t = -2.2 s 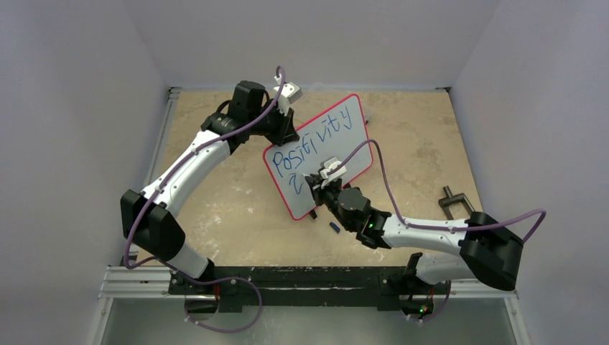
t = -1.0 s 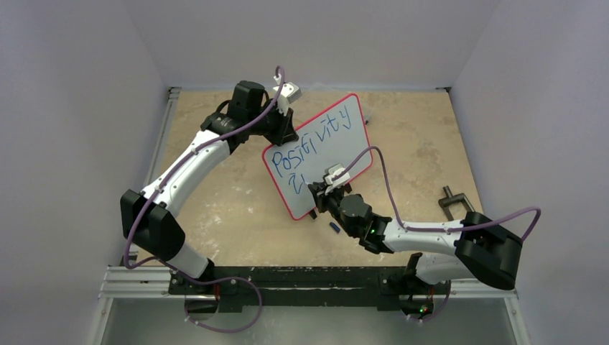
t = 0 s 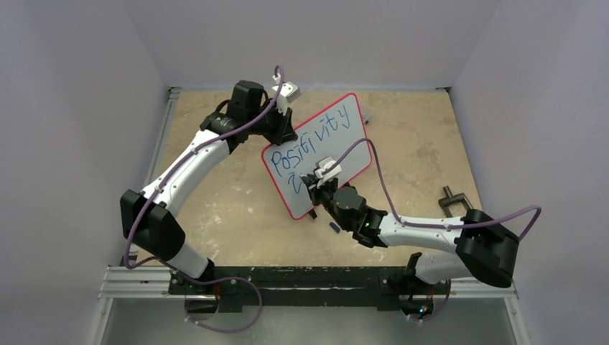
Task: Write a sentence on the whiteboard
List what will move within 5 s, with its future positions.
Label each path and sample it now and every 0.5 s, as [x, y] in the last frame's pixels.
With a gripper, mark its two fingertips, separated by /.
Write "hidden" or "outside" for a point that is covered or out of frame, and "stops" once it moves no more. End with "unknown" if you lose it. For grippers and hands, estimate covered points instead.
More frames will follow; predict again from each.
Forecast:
white marker pen: [308, 182] [310, 178] [312, 177] [316, 179] [321, 185] [336, 175] [351, 163] [348, 164] [344, 166] [342, 163] [342, 159]
robot's right gripper: [305, 175]/[307, 174] [306, 170]/[309, 169] [308, 169]/[311, 167] [313, 171]/[316, 170] [318, 181]/[320, 180] [327, 171]/[330, 169] [352, 154]/[354, 154] [344, 159]/[345, 159] [338, 161]/[340, 161] [338, 159]/[339, 159] [338, 155]/[339, 155]

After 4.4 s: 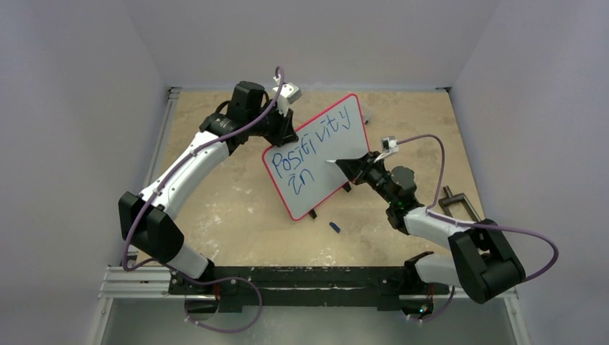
white marker pen: [342, 164] [342, 160] [340, 159] [337, 161] [336, 161] [339, 156] [340, 153] [340, 155] [342, 160] [348, 158] [358, 151]
robot's right gripper: [338, 160]/[339, 159] [338, 155]/[340, 155] [336, 154]/[337, 154] [330, 158]/[332, 158] [332, 159]/[334, 158] [334, 153]/[336, 152] [335, 150]/[336, 149] [335, 153]/[337, 153] [337, 157]/[339, 157] [344, 152]/[346, 152] [355, 146]/[357, 145]

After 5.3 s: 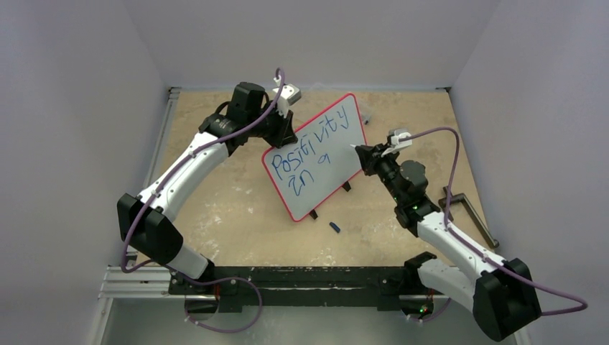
white marker pen: [362, 151] [351, 153] [346, 156] [345, 156] [344, 156] [343, 156] [342, 158] [343, 161] [347, 160] stops
robot's right gripper: [357, 146]/[360, 145] [346, 148]/[348, 147] [342, 150]/[344, 150] [340, 150]/[342, 150] [339, 151]/[341, 150] [338, 152]/[340, 151] [336, 155]/[338, 154] [339, 157]/[341, 156] [343, 156]/[345, 155] stops

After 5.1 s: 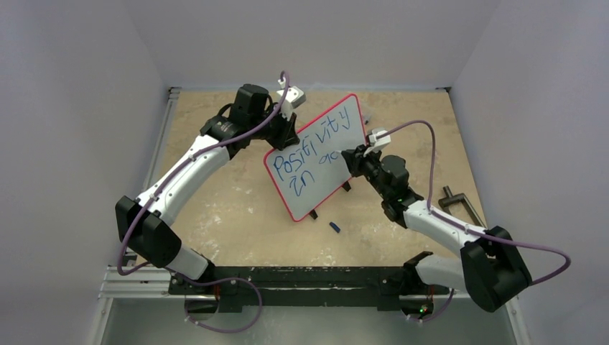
white marker pen: [347, 155] [352, 150] [353, 146] [351, 143] [349, 143] [349, 150] [350, 156] [351, 157] [353, 154] [355, 150] [354, 147]
robot's right gripper: [344, 151]/[346, 150] [347, 145]/[350, 145] [350, 141]/[353, 141] [346, 136]/[349, 136] [345, 137]/[347, 136] [345, 146]/[347, 146] [346, 152]/[348, 152] [347, 155]/[350, 155] [349, 149]/[351, 149] [351, 144]/[354, 144] [351, 142]/[354, 141]

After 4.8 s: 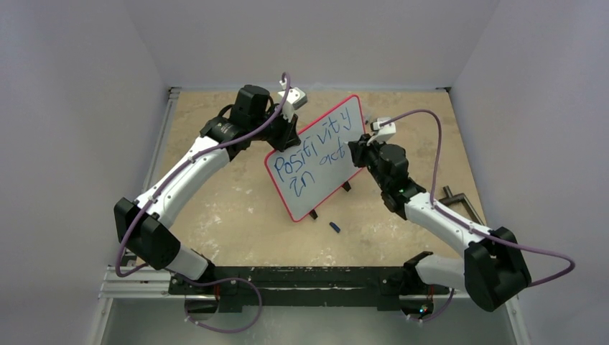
robot's right gripper: [351, 142]/[353, 142] [351, 142]/[354, 142] [353, 156]/[355, 156] [356, 149]/[358, 149] [354, 140]/[356, 140] [350, 138]/[352, 137] [350, 138]/[353, 138] [351, 138]/[354, 138] [357, 138]/[359, 137] stops

